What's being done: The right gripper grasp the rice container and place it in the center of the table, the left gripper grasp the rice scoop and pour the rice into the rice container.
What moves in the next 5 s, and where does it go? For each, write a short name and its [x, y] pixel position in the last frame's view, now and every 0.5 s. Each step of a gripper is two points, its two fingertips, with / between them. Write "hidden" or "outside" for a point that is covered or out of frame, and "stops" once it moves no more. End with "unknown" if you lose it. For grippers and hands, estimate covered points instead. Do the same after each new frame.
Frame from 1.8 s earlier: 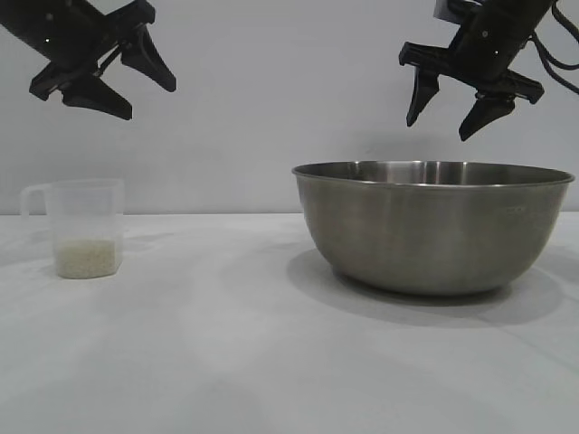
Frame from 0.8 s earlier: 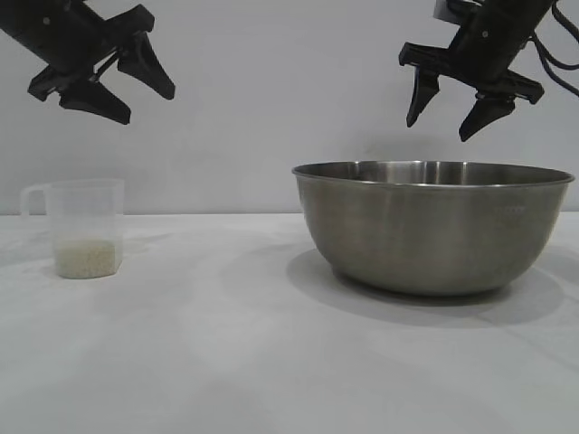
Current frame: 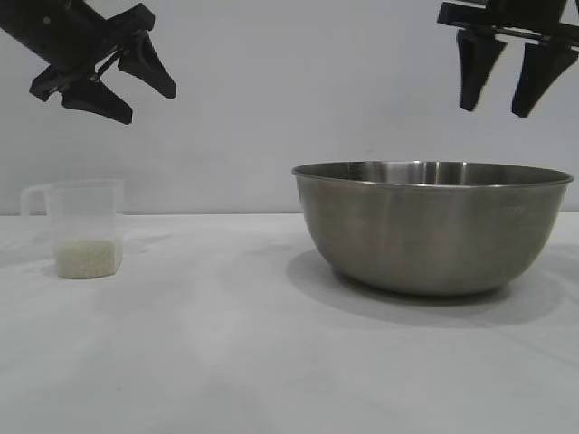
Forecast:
stainless steel bowl: [432, 226] [432, 226] [428, 226] [400, 224] [345, 221] [320, 227] stops
right gripper: [468, 109]/[521, 116] [484, 150]/[537, 155] [502, 189]/[540, 193] [495, 206]/[513, 209] [448, 199]/[464, 203] [420, 200]/[443, 207] [405, 168]/[458, 182] [463, 103]/[532, 111] outside outside outside

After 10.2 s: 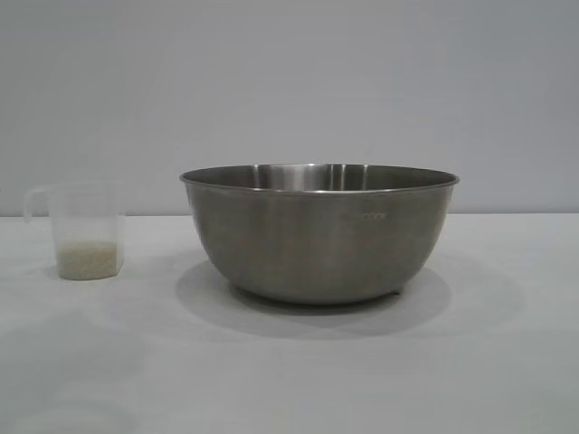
clear plastic measuring cup: [82, 228] [82, 228] [82, 228] [82, 228] [82, 228] [82, 228] [82, 228] [88, 228] [97, 226] [116, 186] [161, 113]
left gripper: outside outside outside outside outside outside [51, 217]/[31, 193] [55, 208]/[44, 195] [71, 203]/[64, 193] [97, 159]/[92, 153] [153, 78]/[149, 71]

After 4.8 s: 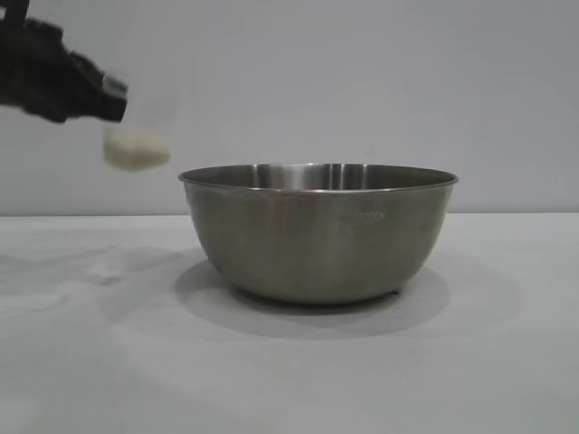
clear plastic measuring cup: [140, 123] [193, 99] [246, 74] [277, 70] [289, 79] [295, 87] [302, 86] [299, 73] [254, 46] [165, 55] [135, 111]
left gripper: [124, 92]/[119, 86] [195, 56]/[192, 47] [267, 20]/[265, 9] [312, 20]/[312, 6] [324, 34]/[328, 19] [336, 46]/[342, 31] [348, 46]/[355, 31] [344, 32]/[349, 21] [283, 8]/[280, 4] [167, 30]/[160, 23] [136, 85]/[128, 80]

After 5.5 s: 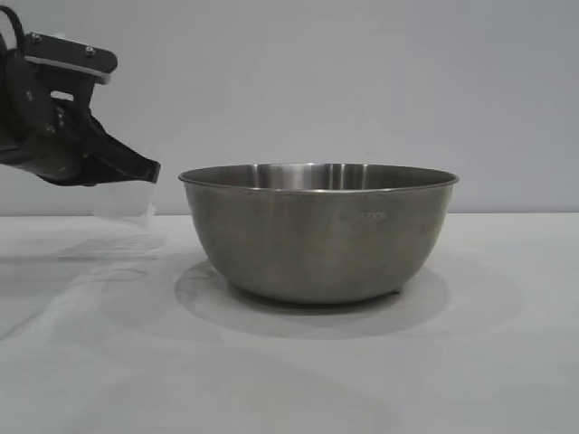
clear plastic measuring cup: [125, 184] [113, 217] [116, 222] stops
left gripper: [122, 161]/[113, 156] [103, 192]/[94, 187] [95, 208]/[82, 201] [100, 212]/[75, 202] [98, 207]/[67, 201] [79, 186]/[54, 200] [58, 115]/[56, 85] [86, 70]/[66, 56] [105, 71]/[66, 76] outside outside

